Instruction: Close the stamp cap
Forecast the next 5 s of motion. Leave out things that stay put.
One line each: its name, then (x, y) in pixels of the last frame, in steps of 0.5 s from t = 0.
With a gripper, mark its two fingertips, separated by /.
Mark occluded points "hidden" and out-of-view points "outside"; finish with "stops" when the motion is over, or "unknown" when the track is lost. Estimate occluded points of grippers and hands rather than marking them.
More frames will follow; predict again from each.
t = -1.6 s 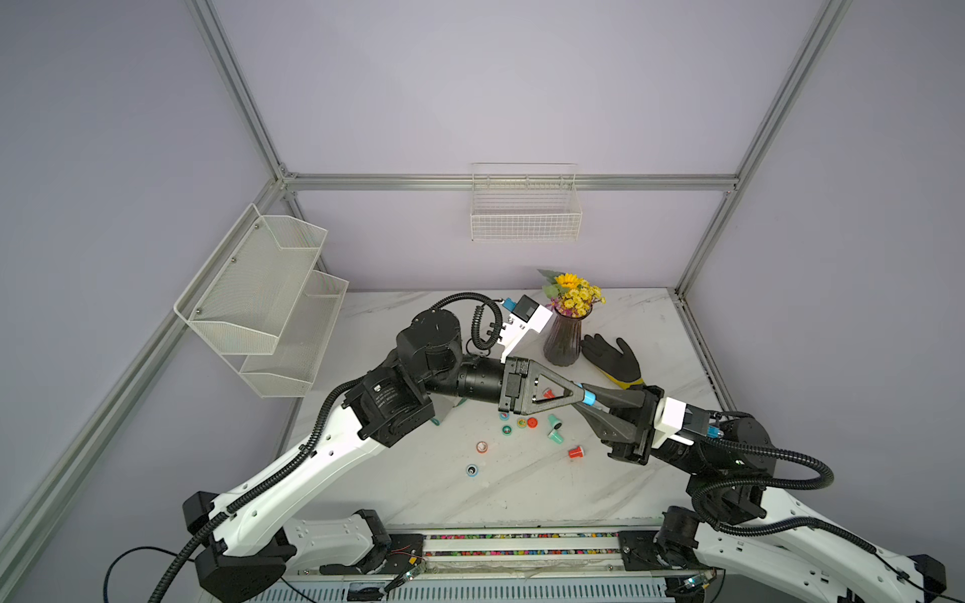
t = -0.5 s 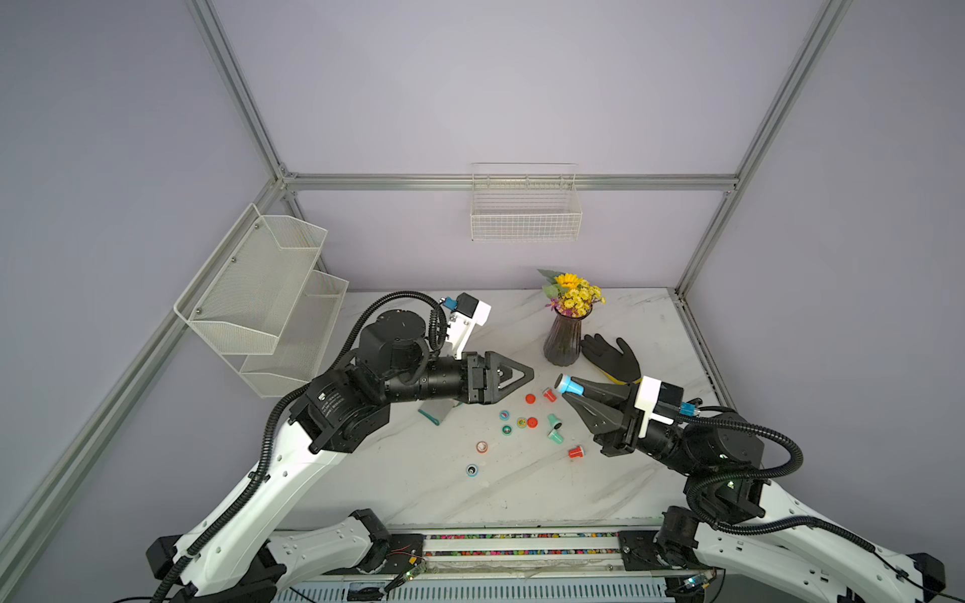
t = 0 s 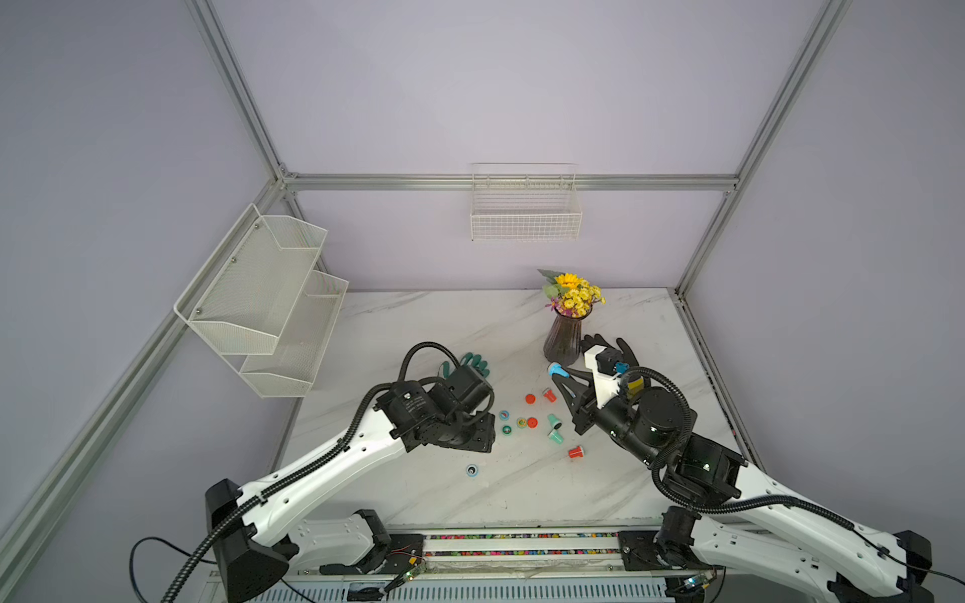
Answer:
blue stamp: (558, 371) (550, 374) (543, 377) (538, 379) (538, 380) (538, 380) (534, 381) stops
robot's left gripper: (468, 436)/(494, 438) (461, 471)/(481, 474) (467, 471)/(485, 475) (469, 465)/(484, 468) (472, 465)/(487, 468) (470, 465)/(485, 468) (467, 466)/(483, 469) (466, 466)/(482, 469) (459, 466)/(473, 469) stops
robot's right gripper: (554, 375)/(561, 370) (538, 384)/(545, 380) (534, 384)/(540, 380) (536, 384)/(543, 380) (536, 385)/(543, 380) (535, 385)/(542, 381) stops

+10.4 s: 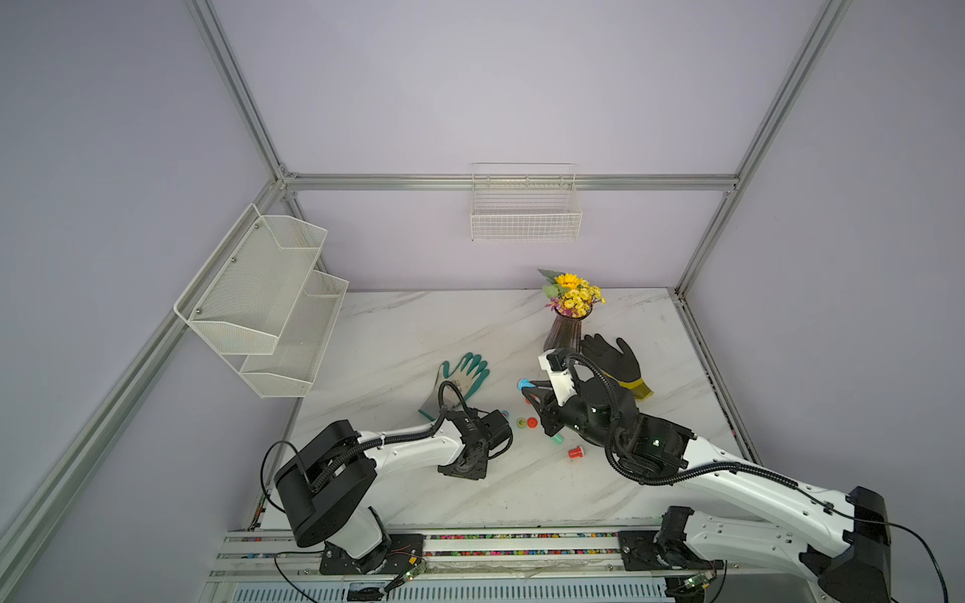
robot's left gripper: (454, 467)/(469, 469) (455, 467)/(469, 469) (459, 466)/(469, 467) (472, 444)/(482, 446) stops

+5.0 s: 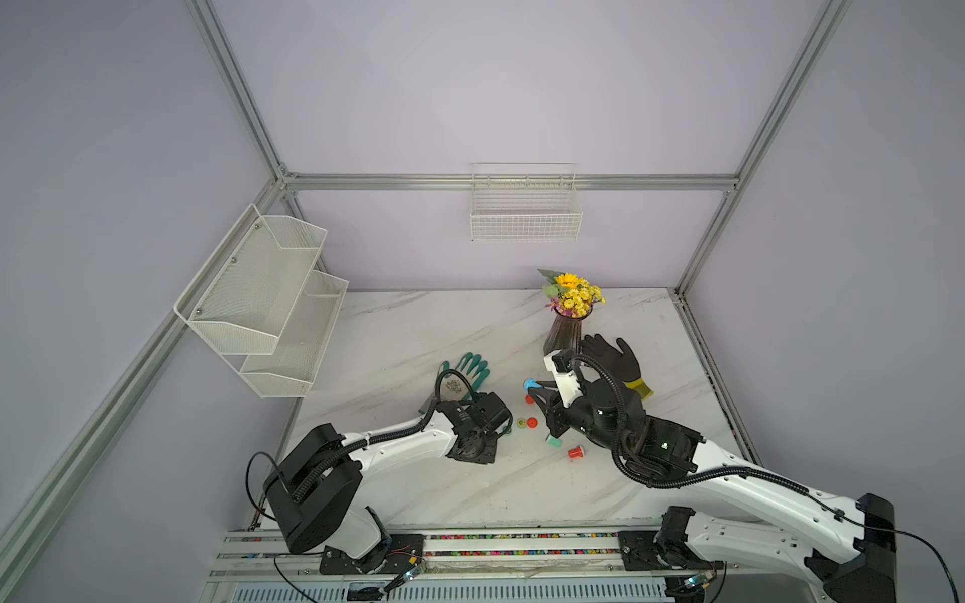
blue stamp: (531, 383) (532, 384) (532, 384) (542, 380) (554, 375) (564, 374) (561, 388) stops
blue stamp cap: hidden hidden hidden hidden hidden (515, 375) (534, 385) (541, 387) stops
robot's left gripper: (472, 451)/(483, 452) (468, 450)/(484, 453) (472, 451)/(484, 453) (474, 451)/(485, 453) (487, 424)/(498, 425) (514, 373)/(520, 379) (535, 382)/(535, 394) stops
robot's right gripper: (530, 390)/(536, 385) (531, 390)/(537, 385) (531, 390)/(537, 385) (531, 390)/(537, 385) (538, 385)/(545, 381) (557, 381)/(561, 373) (555, 396)/(555, 384) (556, 399)/(556, 386) (552, 393)/(553, 381) stops

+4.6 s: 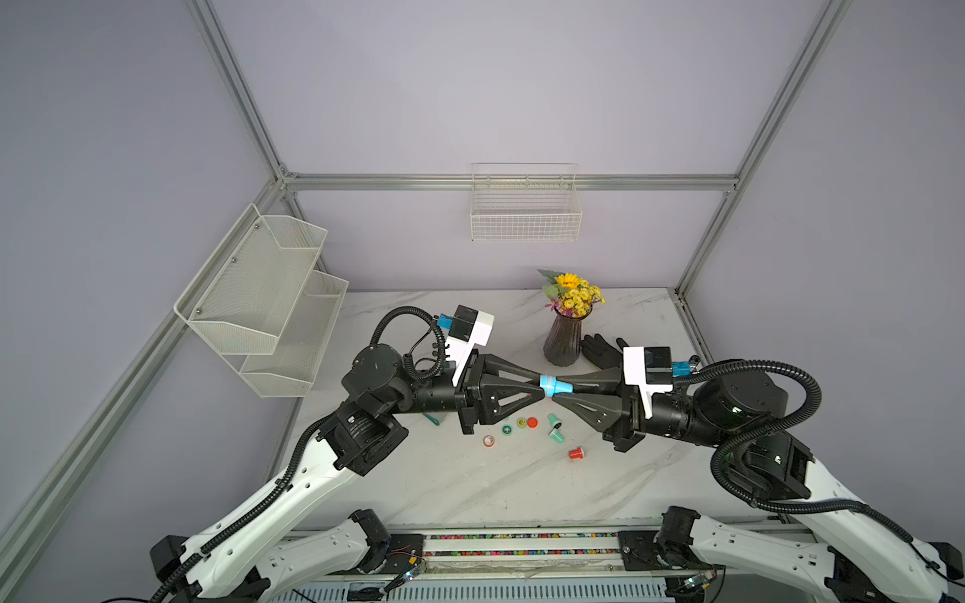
blue stamp: (559, 387) (556, 385) (552, 383) (541, 381) (528, 387) (523, 399) hidden hidden (543, 463) hidden hidden
blue stamp cap: (544, 383) (544, 381) (543, 378) (537, 378) (524, 385) (520, 398) hidden hidden (543, 466) hidden hidden
robot's left gripper: (544, 382)/(544, 392) (541, 382)/(541, 392) (542, 381)/(543, 389) (535, 375)/(538, 389) (501, 364)/(512, 396) (428, 344)/(463, 357) (380, 358)/(419, 361) (379, 357)/(418, 360) (374, 357)/(414, 359) stops
robot's right gripper: (550, 394)/(552, 382) (544, 396)/(546, 384) (541, 393)/(544, 382) (532, 394)/(534, 385) (529, 395)/(532, 386) (528, 422)/(532, 414) (551, 465)/(553, 457) (548, 469)/(553, 456) (539, 441)/(552, 432) (540, 454)/(555, 450) (540, 459)/(547, 458)

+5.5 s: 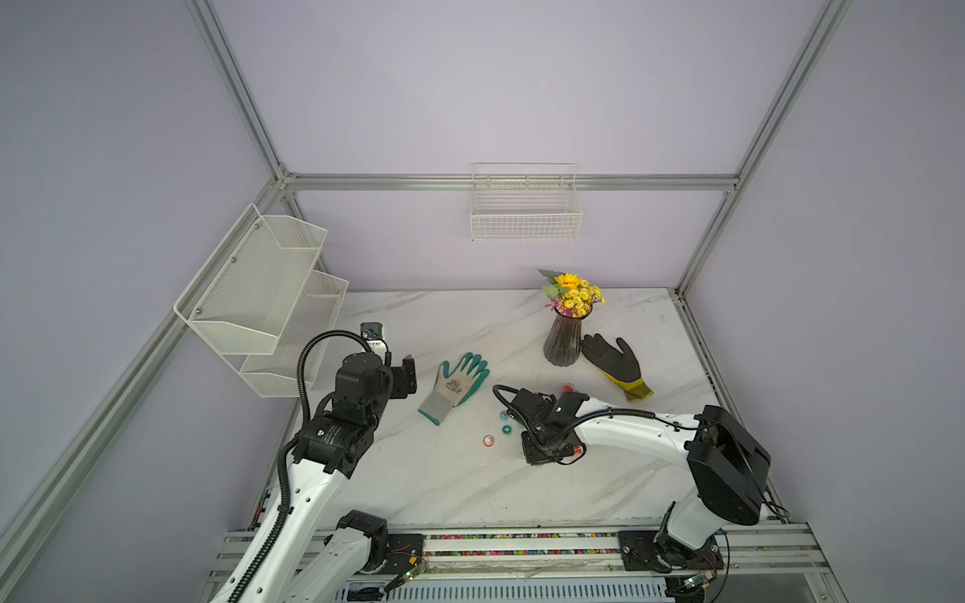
green stamp: hidden (594, 410) (594, 410) (594, 410) (594, 410) (594, 412) (594, 414) hidden (561, 389) hidden hidden
robot's left gripper: (370, 358)/(410, 358) (369, 358)/(409, 358) (369, 359)/(408, 358) (368, 359)/(408, 358) (369, 359)/(408, 358) (370, 359)/(409, 358) (370, 359)/(409, 358) (406, 362)/(436, 359) (494, 376)/(521, 380) (529, 375)/(554, 380) (539, 378)/(556, 381)
robot's right gripper: (537, 454)/(544, 453) (580, 383)/(586, 383) (591, 386)/(597, 386) (594, 377)/(608, 378) (586, 400)/(600, 399) (586, 407)/(598, 405) (588, 408)/(595, 408) (585, 385)/(591, 387) (563, 377)/(566, 383) (555, 370)/(556, 377) (552, 366)/(553, 373)

